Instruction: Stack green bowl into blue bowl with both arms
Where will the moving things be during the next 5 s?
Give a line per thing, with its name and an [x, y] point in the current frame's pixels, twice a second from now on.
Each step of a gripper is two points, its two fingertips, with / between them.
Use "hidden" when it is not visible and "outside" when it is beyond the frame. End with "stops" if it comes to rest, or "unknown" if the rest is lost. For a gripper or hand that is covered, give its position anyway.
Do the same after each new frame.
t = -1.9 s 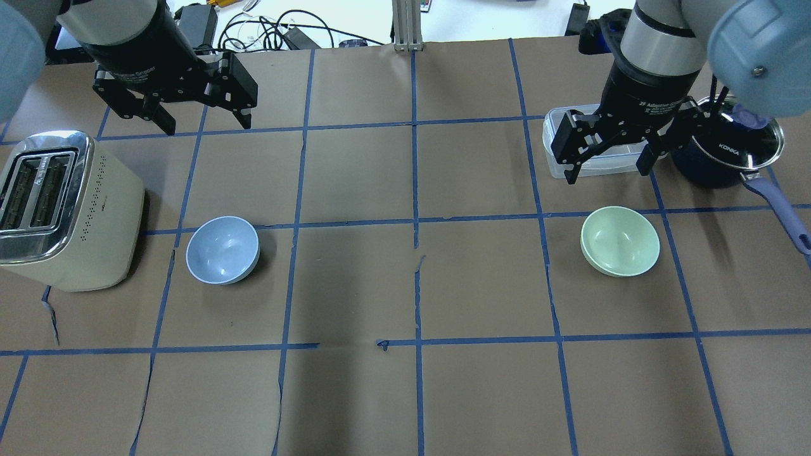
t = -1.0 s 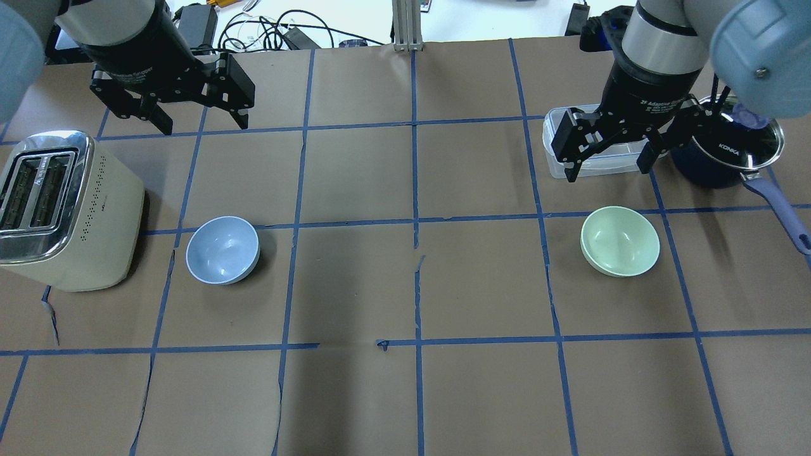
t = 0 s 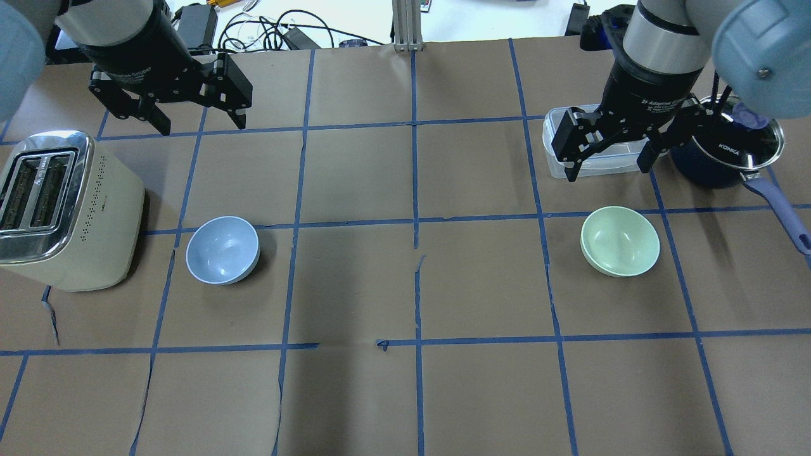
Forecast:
blue bowl: [223, 250] [223, 250] [223, 250] [223, 250] [223, 250] [223, 250] [223, 250] [223, 250] [225, 249] [235, 245] [270, 241]
robot's left gripper: [169, 132]/[238, 126] [169, 131]/[239, 126] [169, 130]/[238, 127] [171, 129]/[239, 130] [171, 128]/[238, 130] [180, 145]/[241, 151] [199, 208]/[251, 210] [221, 245]/[269, 242] [244, 257]/[270, 256] [261, 252]/[263, 251] [311, 231]/[313, 231]
robot's right gripper: [571, 176]/[638, 168] [573, 176]/[639, 168] [574, 176]/[640, 168] [574, 177]/[640, 169] [574, 177]/[640, 168] [573, 178]/[640, 171] [575, 179]/[642, 171] [577, 183]/[640, 178] [576, 199]/[629, 190] [571, 214]/[618, 202] [565, 230]/[608, 215]

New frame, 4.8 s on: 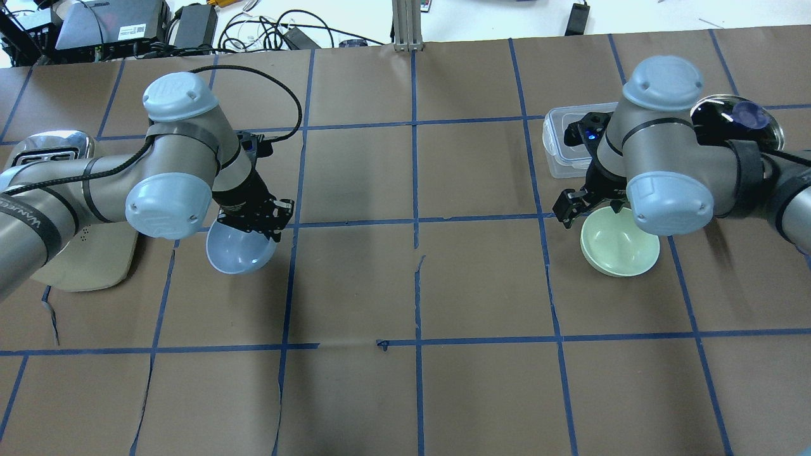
blue bowl: [241, 242] [311, 239] [382, 237] [407, 223] [413, 218] [418, 213] stops
green bowl: [620, 242] [631, 242] [643, 242] [648, 220] [658, 188] [665, 157] [623, 151] [580, 157] [501, 170] [445, 189] [429, 203]
robot's left gripper: [280, 236]/[283, 235] [366, 236]/[368, 236] [416, 227]/[418, 226] [440, 213]/[442, 212] [441, 212]/[446, 210] [416, 180]/[451, 174] [313, 162]/[362, 166] [228, 159]/[284, 165] [197, 145]/[261, 143] [191, 148]/[254, 145] [190, 149]/[254, 146]
robot's right gripper: [567, 223]/[612, 209] [565, 236]/[606, 221] [597, 236]/[612, 231] [611, 229]/[613, 228] [629, 183]/[631, 183] [622, 159]/[624, 158] [578, 149]/[580, 148] [505, 161]/[507, 161] [445, 166]/[447, 166] [407, 185]/[409, 185] [390, 201]/[392, 202]

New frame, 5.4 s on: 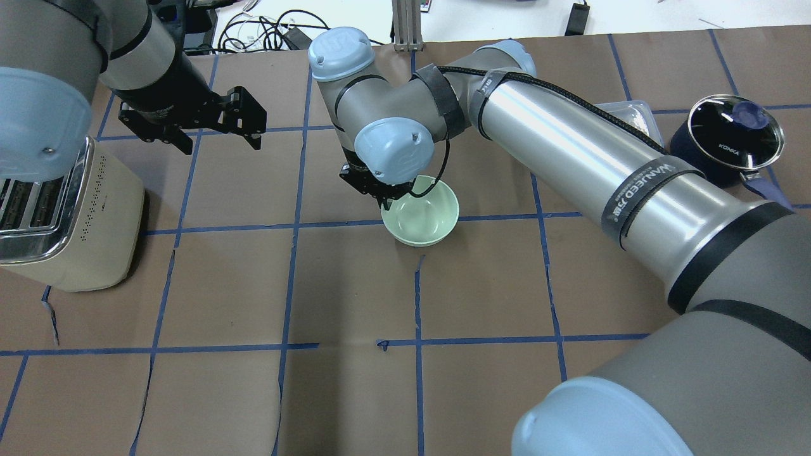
robot's right gripper: [387, 204]/[390, 205] [381, 203]/[385, 204] [364, 190]/[396, 196] [391, 155]/[441, 163] [454, 131]/[513, 132] [530, 148]/[595, 139] [573, 179]/[643, 170] [587, 183]/[657, 178] [584, 181]/[654, 177] [583, 181]/[653, 176] [582, 176]/[652, 171]

